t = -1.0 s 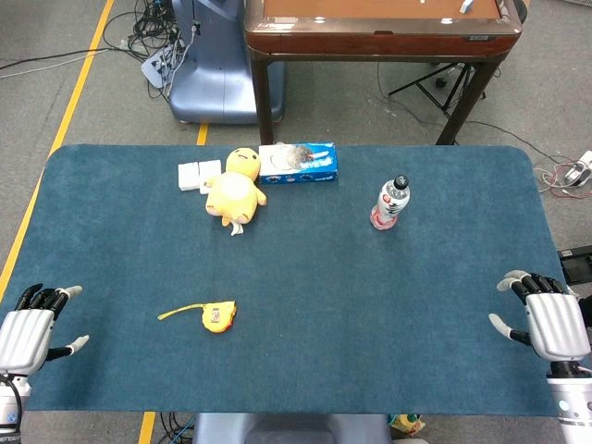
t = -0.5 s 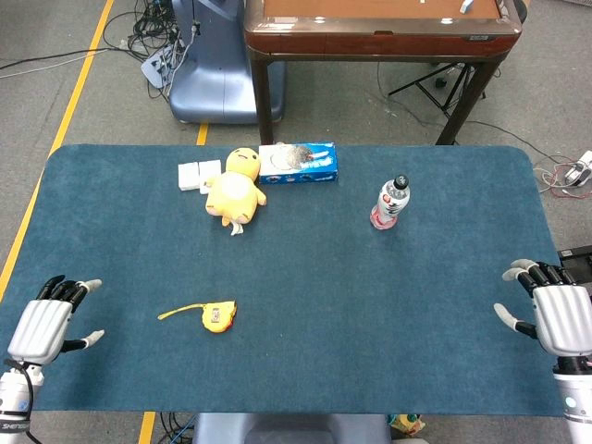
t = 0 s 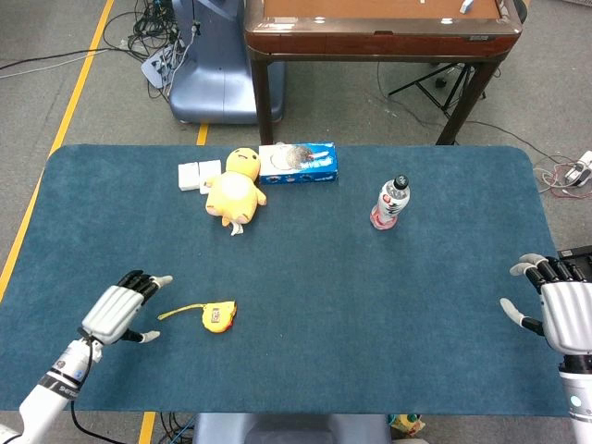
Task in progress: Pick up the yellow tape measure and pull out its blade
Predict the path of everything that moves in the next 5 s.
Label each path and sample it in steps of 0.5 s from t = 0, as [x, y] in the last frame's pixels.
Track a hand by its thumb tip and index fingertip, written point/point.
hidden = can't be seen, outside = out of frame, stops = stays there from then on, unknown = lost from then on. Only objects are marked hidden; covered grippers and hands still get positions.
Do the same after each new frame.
yellow tape measure: [217, 315] [217, 315] [217, 315] [219, 315] [219, 311] [219, 305] [219, 306] [220, 306] [220, 296] [229, 289] [246, 286]
left hand: [159, 333]/[172, 278] [196, 338]/[215, 284] [204, 327]/[219, 277] [206, 328]/[222, 278] [218, 329]/[233, 278] [204, 320]/[220, 272] [211, 326]/[227, 285] [214, 327]/[228, 290] [218, 316]/[226, 280] [229, 309]/[236, 272] [246, 307]/[253, 268]
right hand: [501, 300]/[511, 273] [508, 303]/[518, 277] [513, 307]/[524, 279] [518, 309]/[529, 283] [524, 312]/[536, 285] [524, 313]/[536, 286] [527, 314]/[540, 289] [529, 314]/[541, 289] [499, 310]/[508, 282] [433, 304]/[434, 274] [361, 302]/[356, 271]

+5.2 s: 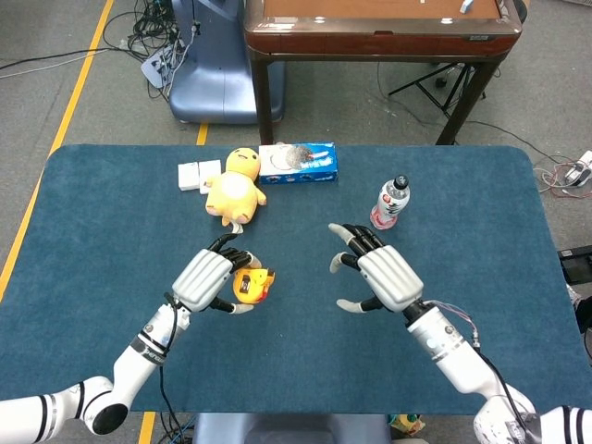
yellow tape measure: [253, 285] [263, 287] [268, 290] [269, 290] [271, 291] [268, 291] [264, 289] [263, 288] [264, 287] [254, 284] [229, 284]
left hand: [253, 307]/[260, 266] [264, 309]/[270, 268] [269, 312]/[276, 271] [269, 312]/[277, 272] [271, 313]/[278, 273] [268, 312]/[275, 272] [264, 311]/[271, 271] [263, 309]/[270, 270] [264, 308]/[271, 269] [254, 305]/[260, 266] [229, 305]/[235, 267]
right hand: [338, 302]/[332, 271] [312, 302]/[304, 268] [298, 302]/[290, 267] [294, 304]/[286, 272] [291, 306]/[283, 274] [294, 307]/[286, 278] [298, 305]/[294, 281] [300, 301]/[302, 284] [301, 290]/[305, 282] [309, 281]/[313, 277] [338, 276]/[342, 271]

